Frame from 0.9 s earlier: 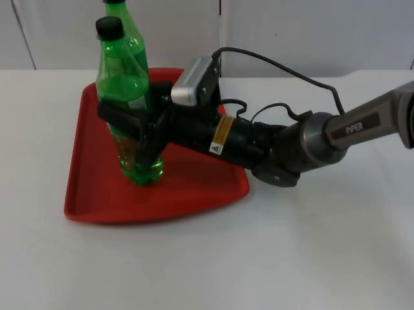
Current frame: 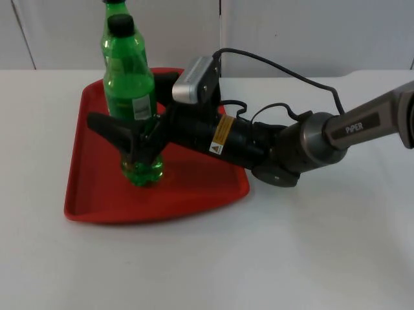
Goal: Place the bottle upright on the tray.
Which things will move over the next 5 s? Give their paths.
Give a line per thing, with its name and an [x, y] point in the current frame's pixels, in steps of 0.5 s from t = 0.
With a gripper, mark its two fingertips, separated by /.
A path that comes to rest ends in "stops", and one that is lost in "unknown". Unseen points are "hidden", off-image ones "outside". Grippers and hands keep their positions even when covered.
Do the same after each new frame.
robot's right gripper: [96, 112]/[125, 81] [124, 123]/[146, 92] [147, 153]/[158, 125] [178, 128]/[182, 103] [195, 35]/[206, 36] outside outside outside stops

